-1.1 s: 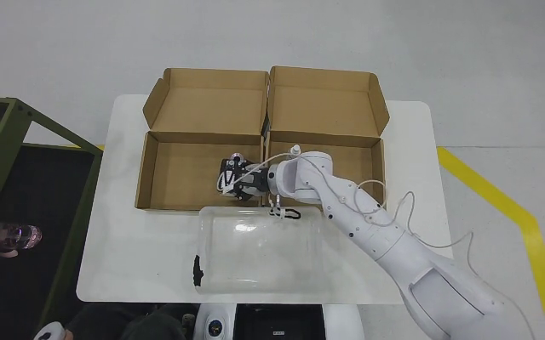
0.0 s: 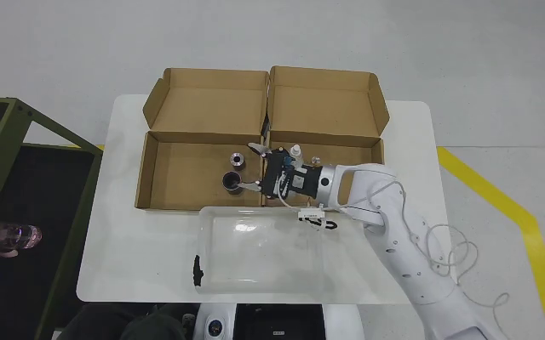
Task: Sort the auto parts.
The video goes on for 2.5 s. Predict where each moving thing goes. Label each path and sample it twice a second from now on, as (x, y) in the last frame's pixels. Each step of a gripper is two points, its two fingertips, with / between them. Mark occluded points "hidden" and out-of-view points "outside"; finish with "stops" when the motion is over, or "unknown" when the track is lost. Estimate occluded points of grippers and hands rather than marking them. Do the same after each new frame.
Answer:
robot's right gripper: (239, 188)/(251, 146) (279, 197)/(300, 149) (325, 201)/(363, 157) (356, 214)/(403, 176) (368, 217)/(420, 181) (368, 217)/(420, 181)

